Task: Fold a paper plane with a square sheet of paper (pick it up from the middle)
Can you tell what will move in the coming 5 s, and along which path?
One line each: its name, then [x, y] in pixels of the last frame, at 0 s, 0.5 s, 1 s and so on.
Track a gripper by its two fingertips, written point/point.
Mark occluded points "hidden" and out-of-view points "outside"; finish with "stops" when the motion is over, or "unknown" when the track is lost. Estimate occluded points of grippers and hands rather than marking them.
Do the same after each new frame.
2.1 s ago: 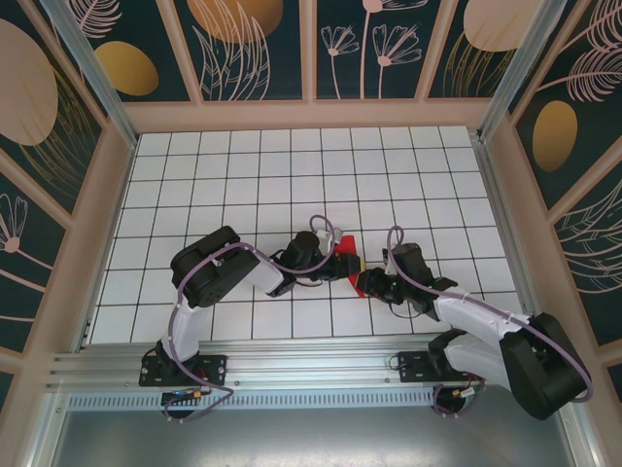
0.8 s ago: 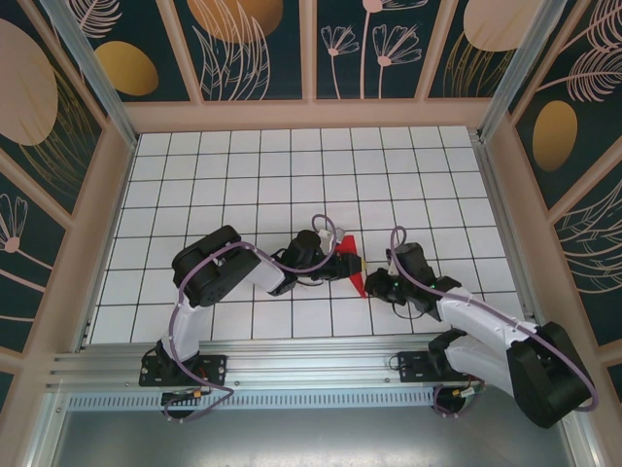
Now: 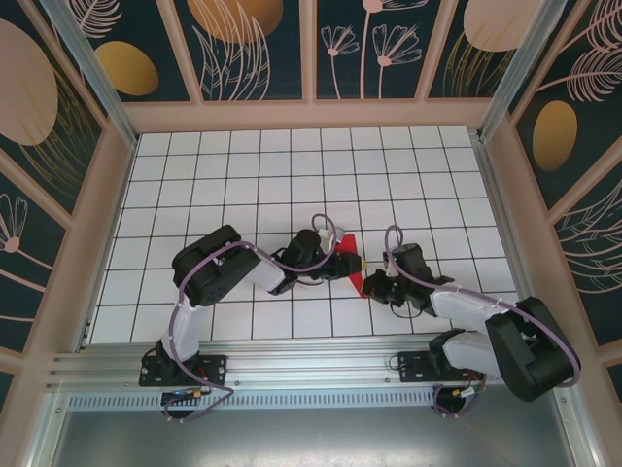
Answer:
robot's left gripper: [357, 268]/[365, 266] [358, 268]/[365, 266] [358, 269]/[366, 266] [358, 269]/[366, 267] [359, 269]/[366, 266] [359, 269]/[366, 266] [359, 268]/[367, 265] [358, 266]/[367, 263] [352, 260]/[361, 258] [342, 261]/[349, 259] [350, 258]/[357, 256]

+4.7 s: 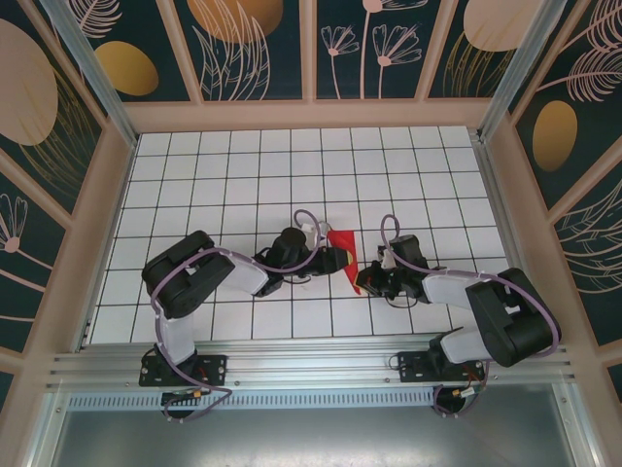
robot's left gripper: [345, 260]/[351, 258] [350, 260]/[357, 257] [349, 255]/[358, 253] [348, 249]/[357, 247] [343, 239]/[352, 238] [329, 220]/[339, 219] [325, 217]/[334, 215] [345, 244]/[353, 242] [346, 243]/[356, 241] [334, 229]/[344, 227] [324, 221]/[335, 219]

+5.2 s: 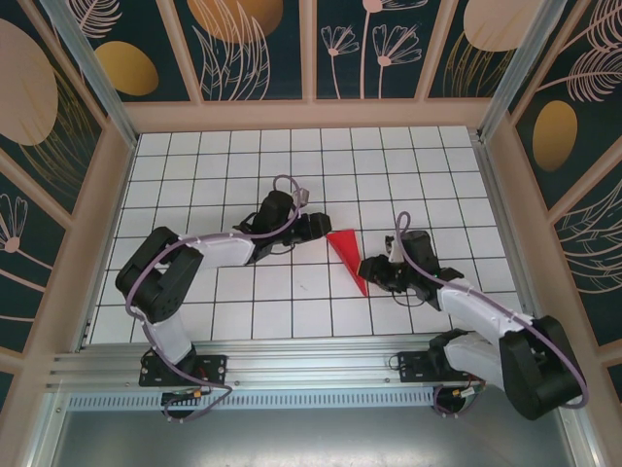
red paper plane: [348, 255] [347, 255] [347, 255] [345, 257] [342, 260] [339, 262] [338, 265] [339, 265] [339, 265] [330, 251] [320, 239]
robot's left gripper: [320, 228]/[331, 224] [336, 256]/[348, 253] [336, 260]/[346, 256] [331, 265]/[331, 265] [325, 267]/[325, 267] [327, 266]/[327, 266] [326, 268]/[326, 268] [327, 268]/[327, 268] [327, 268]/[327, 268] [304, 259]/[314, 255] [263, 256]/[274, 251]
robot's right gripper: [358, 271]/[365, 275] [370, 272]/[379, 278] [369, 272]/[379, 278] [367, 271]/[377, 277] [347, 268]/[360, 272] [339, 266]/[353, 269] [338, 273]/[351, 275] [339, 276]/[350, 277] [341, 277]/[346, 278] [335, 257]/[336, 257] [320, 249]/[323, 248]

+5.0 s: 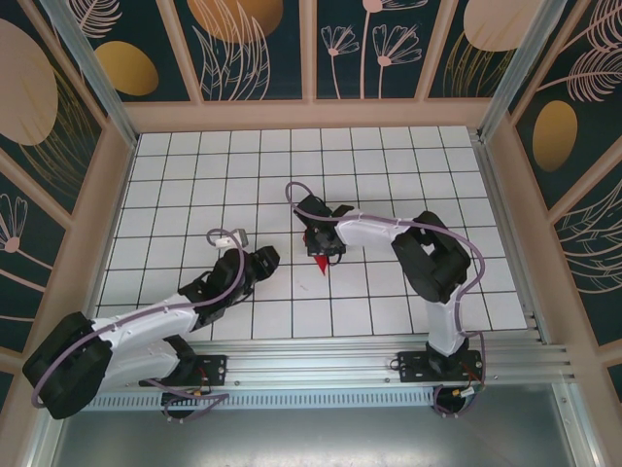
robot's left gripper: [264, 256]/[275, 251] [258, 259]/[269, 253] [258, 259]/[269, 253] [258, 258]/[270, 253] [259, 256]/[271, 251] [250, 249]/[266, 243] [204, 237]/[238, 227] [170, 236]/[203, 221] [156, 227]/[191, 212] [156, 227]/[191, 215] [156, 220]/[190, 210]
robot's right gripper: [320, 249]/[323, 249] [320, 248]/[322, 248] [318, 248]/[322, 248] [315, 246]/[323, 246] [314, 232]/[325, 232] [346, 205]/[372, 207] [430, 221]/[460, 236] [441, 229]/[470, 243] [432, 213]/[460, 220] [419, 213]/[451, 218] [420, 210]/[452, 214]

